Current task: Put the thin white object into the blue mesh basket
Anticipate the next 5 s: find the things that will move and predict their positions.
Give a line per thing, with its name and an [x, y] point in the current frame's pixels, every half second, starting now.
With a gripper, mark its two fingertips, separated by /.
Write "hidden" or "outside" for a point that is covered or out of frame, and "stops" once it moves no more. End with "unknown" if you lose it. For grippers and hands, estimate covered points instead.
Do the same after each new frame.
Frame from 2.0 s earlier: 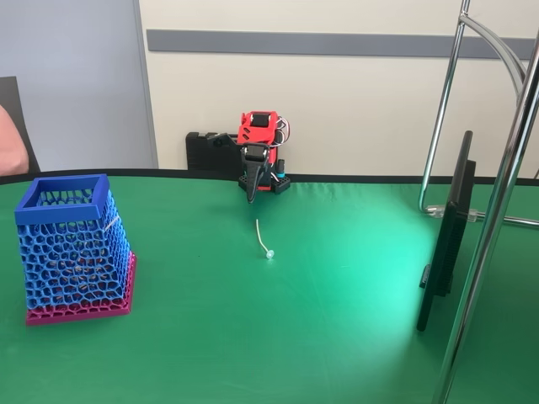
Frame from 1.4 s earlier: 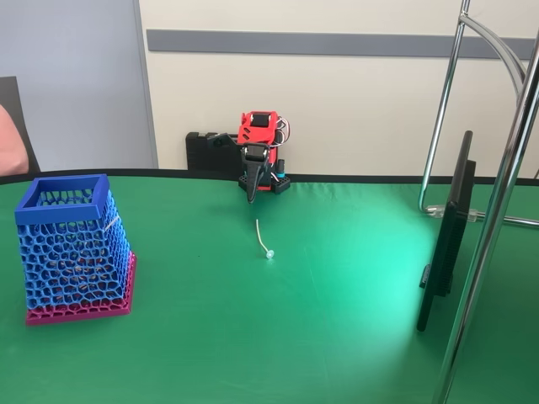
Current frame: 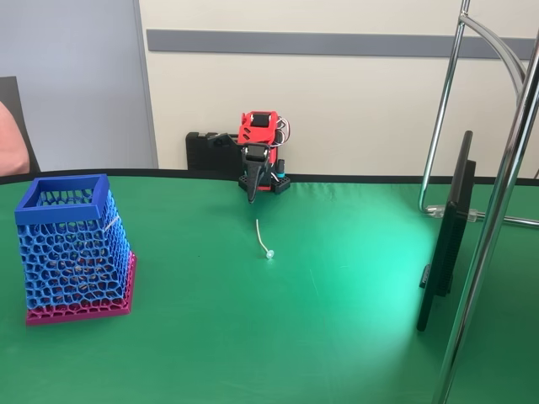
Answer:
gripper: [252, 203]/[252, 203] [252, 204]/[252, 204] [247, 199]/[247, 199] [249, 196]/[249, 196] [257, 205]/[257, 205] [266, 212]/[266, 212] [267, 225]/[259, 227] [268, 235]/[261, 236] [269, 242]/[262, 243] [269, 247]/[262, 249] [269, 251]/[263, 253]

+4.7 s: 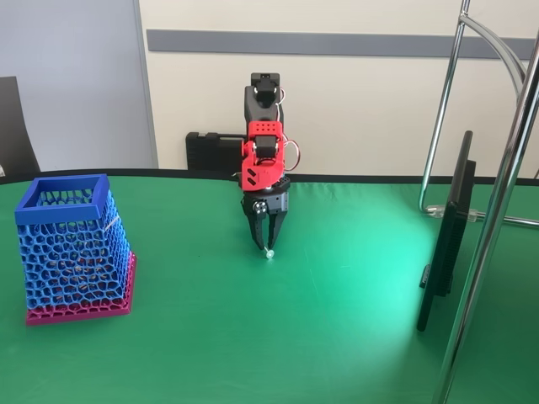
thin white tube with clear cap: [263, 241] [261, 241] [260, 242] [257, 240] [242, 231] [215, 213] [179, 181] [141, 144] [117, 125] [98, 145] [83, 149]
gripper: [269, 249]/[262, 251] [269, 252]/[263, 253] [267, 254]/[265, 254] [267, 253]/[266, 254] [253, 242]/[252, 243] [218, 219]/[216, 219] [186, 188]/[185, 187] [152, 138]/[150, 136] [128, 117]/[126, 115] [104, 147]/[102, 145] [83, 141]/[82, 139]

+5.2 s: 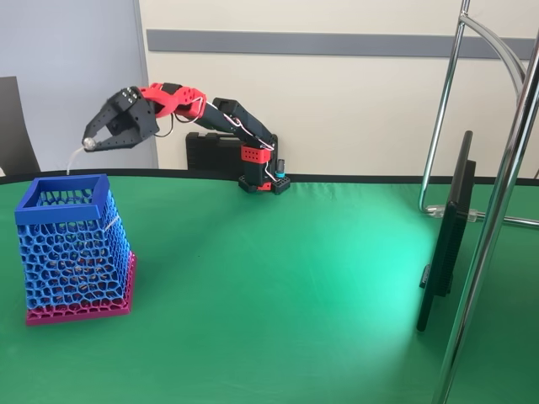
thin white tube with clear cap: [79, 153] [77, 155] [68, 151] [64, 149] [58, 149] [55, 162] [52, 176] hidden hidden hidden hidden
gripper: [81, 148]/[80, 146] [78, 151]/[76, 149] [66, 145]/[64, 142] [59, 143]/[47, 126] [48, 141]/[34, 119] [47, 159]/[33, 139] [48, 184]/[30, 160] [52, 139]/[30, 107] [109, 100]/[101, 88] [210, 102]/[210, 102] [250, 150]/[250, 150]

